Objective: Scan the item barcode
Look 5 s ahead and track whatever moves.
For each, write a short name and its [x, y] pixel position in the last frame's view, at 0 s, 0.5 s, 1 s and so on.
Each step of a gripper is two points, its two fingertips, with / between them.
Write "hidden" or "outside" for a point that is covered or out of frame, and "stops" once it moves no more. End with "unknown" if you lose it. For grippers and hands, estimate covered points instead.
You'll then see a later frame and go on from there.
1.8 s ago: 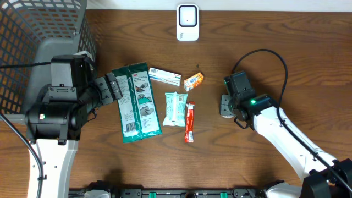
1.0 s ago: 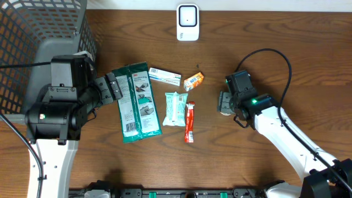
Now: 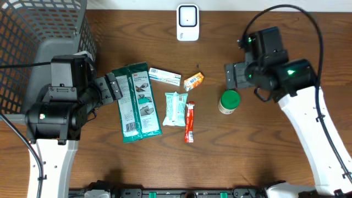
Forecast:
white jar with green lid: [229, 102] [229, 102] [229, 102] [228, 102] [235, 91] [221, 49] [213, 26] hidden hidden hidden hidden
robot's right gripper: [227, 74]/[257, 70] [215, 95]/[241, 95] [216, 102]/[238, 103] [220, 104]/[234, 104] [227, 92]/[243, 92] [232, 62]/[251, 60] [186, 19]/[202, 16] [180, 2]/[194, 0] outside [189, 18]/[204, 16] [234, 54]/[251, 53]

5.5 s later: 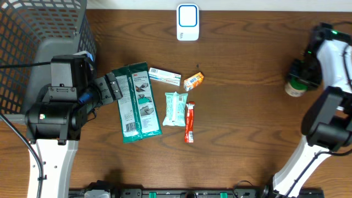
white jar with green lid: [296, 86] [319, 96] [322, 101] [322, 101] [322, 101] [322, 101] [322, 101] [322, 101] [322, 101] hidden [322, 101]
small orange packet: [194, 81] [194, 81] [194, 81] [194, 81] [194, 81] [194, 81] [213, 89] [237, 98] [246, 99] stops
robot's right gripper: [291, 83]/[306, 90] [321, 91]/[333, 103] [314, 90]/[332, 110] [311, 68]/[330, 88] [219, 57]/[237, 62] [185, 72]/[201, 79] [197, 82]/[198, 83] [246, 95]/[250, 95] [231, 99]/[252, 100] [263, 90]/[271, 94] [247, 96]/[255, 100]

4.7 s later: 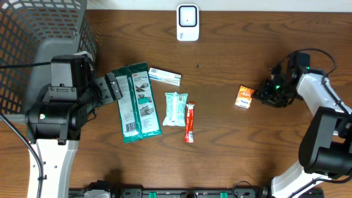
small orange packet: [245, 97] [244, 97] [247, 97] [249, 53] [225, 36] [201, 19] [207, 24] [235, 44] [268, 71] [292, 92] [294, 93]
robot's right gripper: [253, 96]/[262, 100] [246, 97]/[252, 100] [251, 97]/[251, 97] [253, 52]/[253, 52] [219, 16]/[219, 16] [196, 10]/[196, 10] [194, 18]/[194, 18] [227, 40]/[227, 40] [272, 75]/[272, 75] [275, 85]/[300, 90] [278, 79]/[305, 84]

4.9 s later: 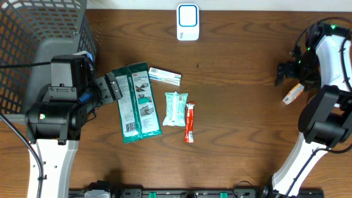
red stick sachet: [190, 122] [190, 122] [190, 122] [190, 122] [190, 122] [198, 119] [227, 109] [227, 109] hidden hidden [227, 109]
robot's right gripper: [277, 85]/[303, 90] [277, 84]/[277, 84] [220, 82]/[233, 83] [193, 105]/[208, 102] [185, 110]/[198, 106] [197, 111]/[199, 110] [225, 96]/[245, 104] [236, 106]/[236, 106] [219, 129]/[219, 129] [217, 125]/[217, 125] [224, 125]/[224, 125]

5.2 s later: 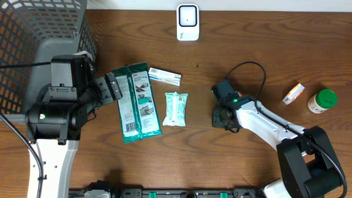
red stick sachet: [227, 109] hidden [225, 102] [225, 102] [222, 105] [222, 105] [217, 105] [213, 105] [213, 108] [213, 112] [211, 113]
robot's right gripper: [222, 122]/[222, 122] [211, 104]/[212, 104] [237, 84]/[249, 83] [236, 92]/[246, 91] [226, 116]/[236, 117] [231, 98]/[246, 93] [230, 105]/[234, 102] [223, 96]/[233, 88] [220, 105]/[227, 101] [221, 118]/[228, 116] [221, 118]/[226, 115]

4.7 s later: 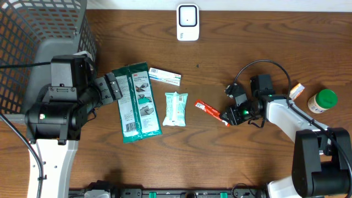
red stick sachet: [212, 113] [211, 114] [213, 113] [214, 114] [214, 114] [217, 114] [215, 81] [213, 40] [209, 8] [197, 11] hidden
robot's right gripper: [221, 116]/[228, 113] [218, 121]/[222, 118] [220, 122]/[224, 119] [220, 123]/[225, 118] [221, 119]/[230, 113] [226, 123]/[231, 120] [229, 122]/[229, 122] [231, 73]/[231, 73] [217, 24]/[217, 24] [209, 19]/[209, 19] [209, 34]/[209, 34]

